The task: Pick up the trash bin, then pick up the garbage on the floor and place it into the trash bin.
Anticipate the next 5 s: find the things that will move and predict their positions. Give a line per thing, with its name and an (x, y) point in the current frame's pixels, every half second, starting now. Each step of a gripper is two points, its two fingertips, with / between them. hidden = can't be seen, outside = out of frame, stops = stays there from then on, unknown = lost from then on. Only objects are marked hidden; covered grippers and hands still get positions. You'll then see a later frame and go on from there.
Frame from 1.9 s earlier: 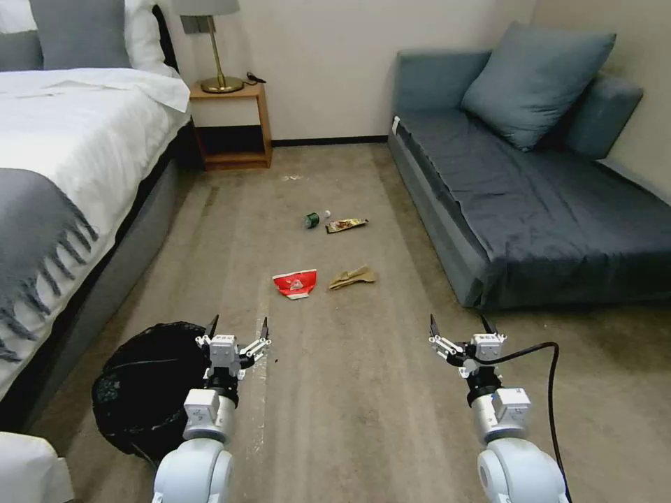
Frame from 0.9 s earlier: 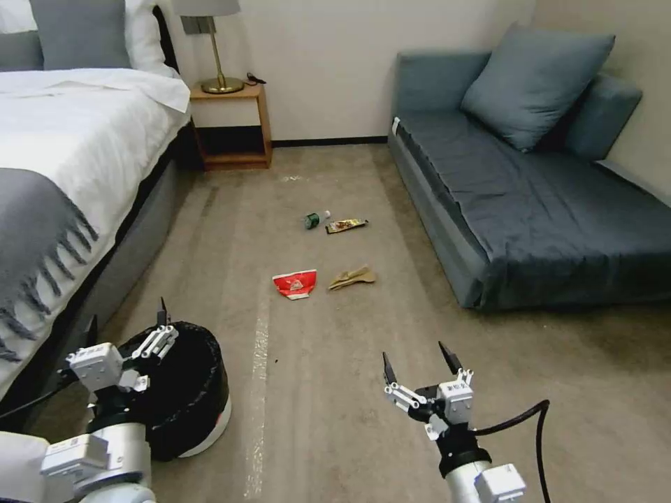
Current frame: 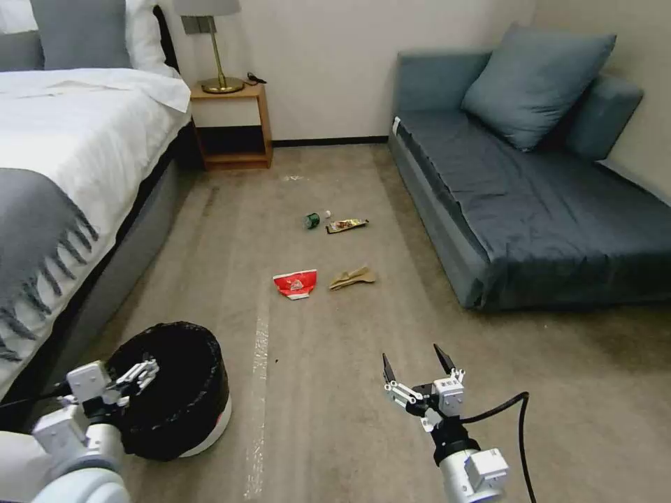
trash bin with black liner: (164, 391) (164, 391) (163, 396) (164, 395) (167, 387) (154, 388) (141, 385) (136, 380) (133, 377) (130, 375) (126, 369)
red and white snack bag: (296, 284) (296, 284) (296, 284) (296, 284) (296, 284) (296, 284) (296, 284) (293, 298) (290, 322) (286, 345) (282, 372)
crumpled brown paper bag: (353, 278) (353, 278) (353, 278) (353, 278) (353, 278) (353, 278) (353, 278) (354, 291) (354, 313) (354, 335) (355, 360)
plastic bottle with green label: (316, 219) (316, 219) (316, 219) (316, 219) (316, 219) (316, 219) (316, 219) (314, 228) (313, 242) (311, 256) (309, 271)
yellow snack wrapper: (346, 225) (346, 225) (346, 225) (346, 225) (346, 225) (346, 225) (346, 225) (346, 234) (346, 249) (346, 263) (347, 279)
robot's left gripper: (91, 370)/(149, 348) (66, 406)/(125, 380) (89, 425)/(142, 397) (103, 416)/(136, 397) (109, 401)/(115, 397) (97, 387)/(102, 385) (77, 373)/(81, 371) (77, 375)/(81, 373) (75, 376)/(80, 374) (70, 372)/(74, 370) (65, 359)/(69, 357)

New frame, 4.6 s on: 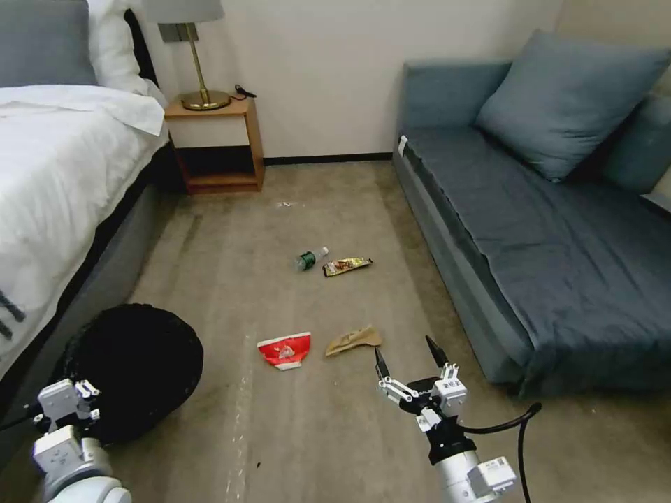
trash bin with black liner: (129, 374) (125, 367) (124, 365) (123, 363) (123, 364) (121, 368) (124, 362) (124, 361) (121, 370) stops
red and white snack bag: (285, 350) (281, 378) (278, 405) (277, 417) (278, 418) (278, 418) (278, 418) (278, 418) (278, 418) (281, 419) (279, 396)
crumpled brown paper bag: (354, 340) (355, 366) (357, 391) (358, 402) (359, 402) (359, 402) (359, 402) (359, 402) hidden hidden (359, 402)
plastic bottle with green label: (310, 259) (309, 274) (308, 289) (308, 295) stops
yellow snack wrapper: (346, 266) (347, 282) (348, 297) (348, 303) stops
robot's left gripper: (68, 370)/(73, 368) (64, 360)/(69, 358) (63, 358)/(68, 356) (62, 354)/(67, 352) (63, 355)/(68, 354) (60, 362)/(64, 360) (62, 356)/(67, 354) (66, 353)/(71, 352) (65, 368)/(70, 366) stops
robot's right gripper: (427, 340)/(377, 350) (427, 346)/(377, 356) (424, 351)/(373, 362) (471, 346)/(421, 355) (460, 333)/(415, 354) (412, 323)/(383, 356) (334, 309)/(315, 343) (285, 365)/(273, 405) (282, 395)/(273, 433) (286, 409)/(283, 424) (284, 410)/(284, 410)

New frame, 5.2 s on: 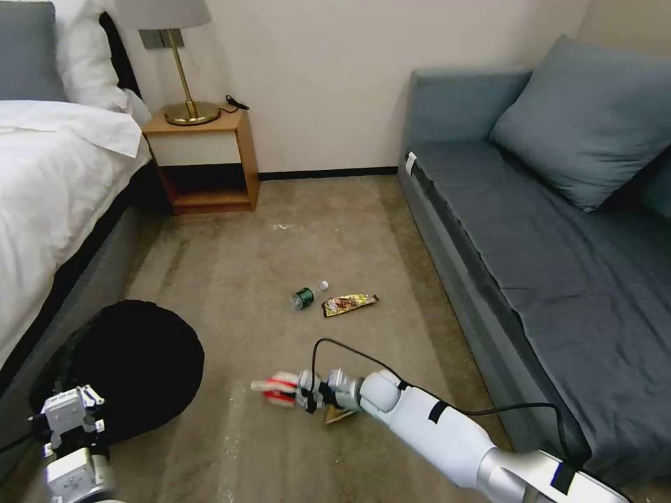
trash bin with black liner: (120, 372) (130, 371) (152, 357) (163, 350) stops
red and white snack bag: (279, 389) (258, 308) (206, 306) (180, 346) (172, 361) (165, 376) stops
crumpled brown paper bag: (359, 402) (359, 402) (359, 402) (359, 402) (359, 402) (359, 402) (359, 402) (359, 402) (354, 393) (348, 380) (320, 345)
robot's left gripper: (65, 369)/(70, 368) (76, 370)/(81, 368) (97, 353)/(101, 351) (116, 344)/(120, 343) stops
robot's right gripper: (283, 397)/(283, 397) (275, 295)/(274, 295) (205, 314)/(205, 314) (195, 339)/(195, 339) (214, 323)/(199, 339) (289, 315)/(266, 348) (362, 355)/(353, 392) (369, 382)/(362, 419) (368, 386)/(363, 410) (362, 400)/(361, 404) (342, 344)/(342, 344)

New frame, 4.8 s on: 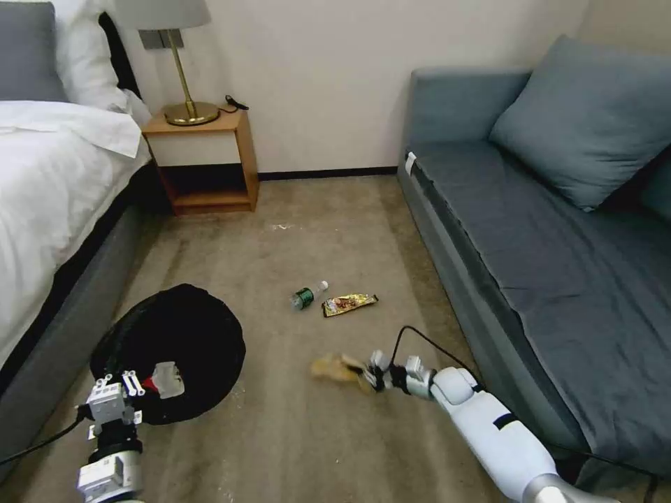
trash bin with black liner: (168, 354) (166, 352) (164, 351) (164, 351) (162, 351) (155, 350) (148, 349) (144, 352) (143, 358) stops
red and white snack bag: (163, 380) (161, 378) (161, 377) (164, 377) (165, 377) (159, 376) (153, 375) (150, 378) (148, 383) stops
crumpled brown paper bag: (344, 372) (274, 291) (180, 330) (189, 330) (195, 332) (187, 343) (179, 353) (175, 361) (173, 367) stops
plastic bottle with green label: (308, 296) (308, 296) (308, 296) (308, 296) (308, 296) (308, 296) (308, 296) (308, 296) (308, 296) (307, 302) (306, 315)
yellow snack wrapper: (348, 304) (348, 304) (348, 304) (348, 304) (348, 304) (348, 304) (348, 304) (348, 304) (348, 304) (349, 311) (350, 324)
robot's left gripper: (118, 349)/(122, 348) (117, 346)/(121, 345) (114, 346)/(119, 345) (114, 349)/(119, 348) (112, 349)/(116, 348) (104, 349)/(108, 348) (92, 345)/(97, 344) (93, 355)/(97, 353) (93, 360)/(97, 358) stops
robot's right gripper: (352, 371)/(352, 371) (286, 295)/(286, 295) (197, 332)/(197, 332) (212, 324)/(206, 330) (215, 316)/(190, 339) (241, 303)/(208, 333) (343, 307)/(312, 326) (365, 320)/(333, 336) stops

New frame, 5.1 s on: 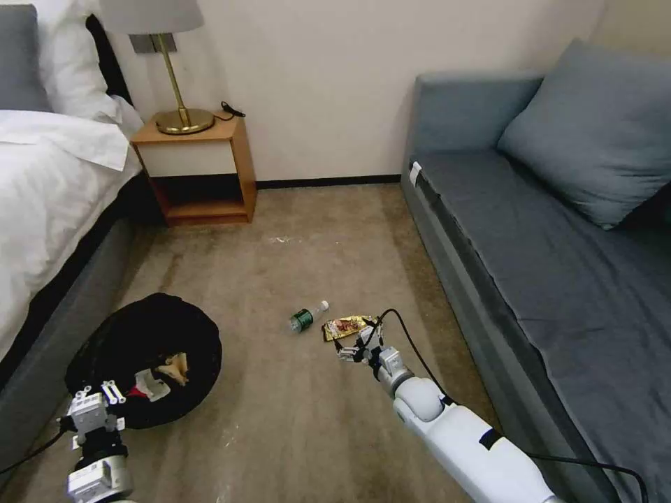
plastic bottle with green label: (306, 317) (305, 331) (305, 345) (303, 362) (303, 377) (303, 380) (303, 380) (304, 381) (309, 387) (308, 388) (296, 352)
yellow snack wrapper: (350, 327) (350, 341) (351, 355) (352, 373) (354, 389) stops
robot's right gripper: (363, 320)/(334, 338) (358, 320)/(328, 339) (355, 322)/(326, 343) (356, 326)/(327, 347) (347, 323)/(320, 346) (320, 311)/(306, 345) (303, 341)/(306, 378) (290, 362)/(297, 399) (296, 374)/(302, 407) (294, 381)/(296, 394) (286, 352)/(285, 360)

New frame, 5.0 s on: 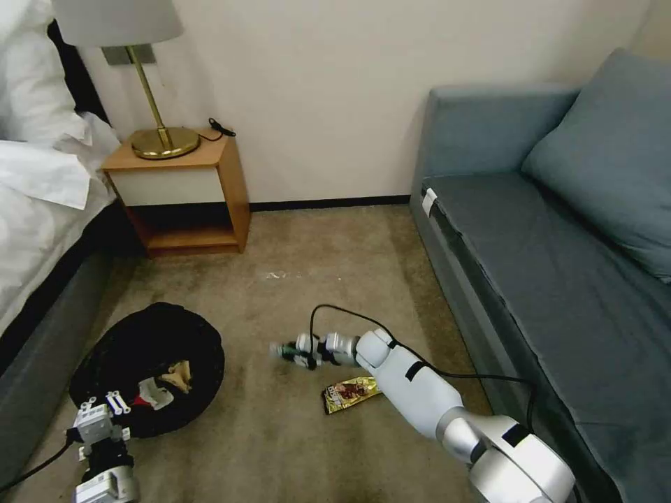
trash bin with black liner: (147, 370) (150, 366) (149, 365) (148, 366) (156, 368) (170, 363) (172, 363) stops
red and white snack bag: (152, 394) (156, 390) (154, 390) (151, 391) (158, 393) (176, 386) stops
crumpled brown paper bag: (177, 375) (181, 372) (180, 372) (178, 373) (185, 376) (197, 371) (199, 370) stops
plastic bottle with green label: (296, 352) (242, 308) (223, 313) (214, 330) (204, 335) (193, 334) (196, 342) (199, 354) (202, 356) (204, 359) (207, 359)
robot's left gripper: (98, 371)/(102, 370) (104, 366)/(108, 365) (96, 367)/(100, 365) (99, 366)/(103, 365) (116, 367)/(120, 366) (119, 363)/(122, 362) (122, 362)/(126, 361) (122, 364)/(126, 362) (124, 362)/(128, 361) (127, 362)/(131, 360) (131, 361)/(134, 360)
robot's right gripper: (286, 352)/(285, 360) (243, 290)/(237, 297) (179, 321)/(172, 328) (198, 335)/(192, 341) (200, 329)/(193, 335) (190, 334)/(183, 340) (197, 329)/(180, 348) (207, 315)/(178, 350) (276, 308)/(254, 344) (331, 345)/(318, 381) (357, 361)/(348, 397)

